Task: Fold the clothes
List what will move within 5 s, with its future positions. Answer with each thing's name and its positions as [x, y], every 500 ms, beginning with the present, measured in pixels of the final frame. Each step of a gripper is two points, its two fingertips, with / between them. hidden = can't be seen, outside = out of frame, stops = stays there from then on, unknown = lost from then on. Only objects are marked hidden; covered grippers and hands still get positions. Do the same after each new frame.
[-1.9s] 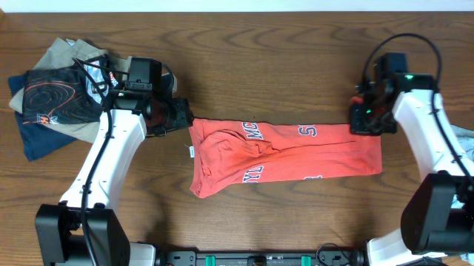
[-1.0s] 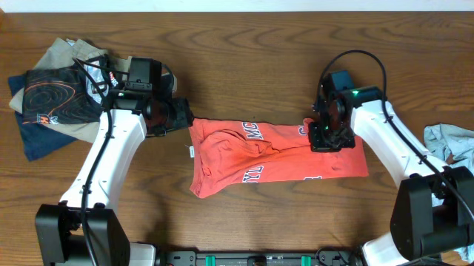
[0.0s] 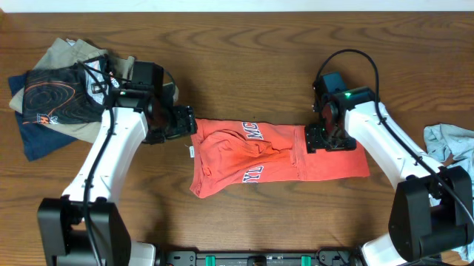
red printed T-shirt: [273, 154] [257, 152] [227, 150] [197, 148] [222, 152] [236, 154] stops
robot's left gripper: [173, 133]/[197, 128] [185, 158]/[207, 153] [208, 161]/[209, 161] [132, 128]/[132, 128] [208, 124]/[209, 124] [252, 154]/[253, 155] [250, 159]/[255, 161] [216, 137]/[235, 138] [159, 113]/[180, 105] [154, 113]/[175, 105] [154, 113]/[175, 105]
robot's right gripper: [311, 148]/[336, 147] [323, 145]/[349, 145] [334, 144]/[360, 146] [355, 145]/[383, 150] [357, 145]/[385, 150] [357, 144]/[385, 150] [356, 144]/[385, 149] [334, 133]/[360, 136] [264, 136]/[280, 129] [255, 139]/[265, 134] [287, 133]/[287, 132]

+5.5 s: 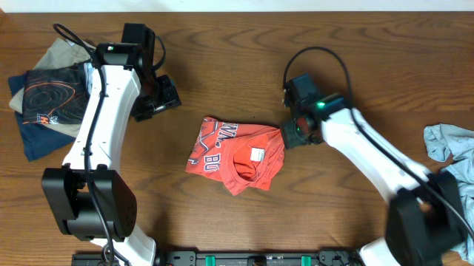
red printed T-shirt: [236, 154] [236, 154] [236, 154] [236, 154] [236, 154] [236, 156] [236, 157] [236, 157] [236, 157] [254, 157] [267, 156]
robot's right gripper: [284, 136]/[306, 131] [249, 157]/[265, 149] [245, 184]/[252, 179] [244, 184]/[254, 176] [246, 186]/[246, 186] [272, 192]/[279, 185] [241, 162]/[250, 156] [241, 174]/[249, 169] [235, 167]/[242, 163] [263, 164]/[263, 164] [295, 159]/[300, 158]

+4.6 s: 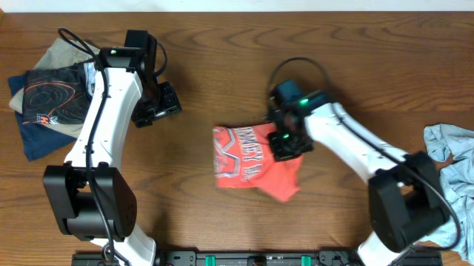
red printed T-shirt: [259, 157] [268, 156] [274, 155] [274, 156] [270, 158] [265, 160] [265, 160] [265, 160] [260, 154] [174, 91] [84, 64]
robot's left gripper: [154, 120]/[176, 112] [160, 120]/[182, 112] [205, 116]/[226, 117] [221, 136]/[241, 139] [214, 171]/[234, 176] [209, 174]/[230, 178] [216, 120]/[241, 119] [239, 143]/[260, 140] [253, 145]/[254, 145] [163, 73]/[164, 73] [55, 53]/[58, 52]
robot's right gripper: [276, 159]/[276, 159] [302, 162]/[309, 160] [333, 161]/[337, 161] [303, 167]/[312, 167] [302, 179]/[310, 178] [303, 130]/[315, 129] [314, 121]/[331, 120] [316, 130]/[334, 130] [321, 133]/[338, 132] stops

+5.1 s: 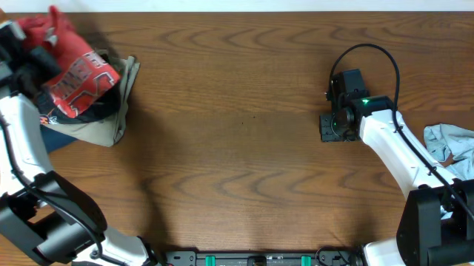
red printed T-shirt: [67, 61] [66, 70] [65, 79] [63, 83] stops
robot's left gripper: [40, 60]/[51, 54] [18, 83]/[46, 61] [69, 66]/[98, 51] [156, 96]/[187, 91] [157, 154]/[191, 146] [155, 152]/[190, 150] [121, 178]/[165, 192] [116, 197]/[160, 212] [125, 213]/[166, 225] stops
robot's right gripper: [324, 132]/[340, 131] [322, 130]/[341, 129] [304, 119]/[337, 120] [300, 136]/[333, 140] [310, 172]/[345, 178] [321, 158]/[359, 158] [349, 183]/[390, 181] [349, 193]/[390, 193] [358, 188]/[401, 191] [359, 161]/[399, 167] [352, 148]/[395, 148]

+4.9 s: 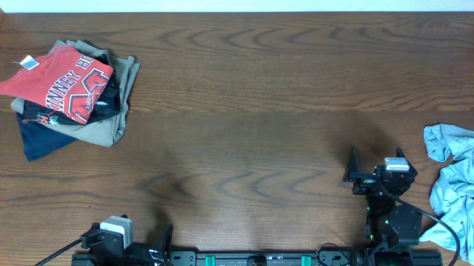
robot's left gripper: [126, 215]/[166, 227] [126, 215]/[166, 227] [126, 215]/[166, 227] [126, 215]/[166, 227] [126, 215]/[166, 227] [126, 215]/[166, 227] [113, 206]/[156, 208] [122, 163]/[161, 164] [128, 149]/[165, 151] stops

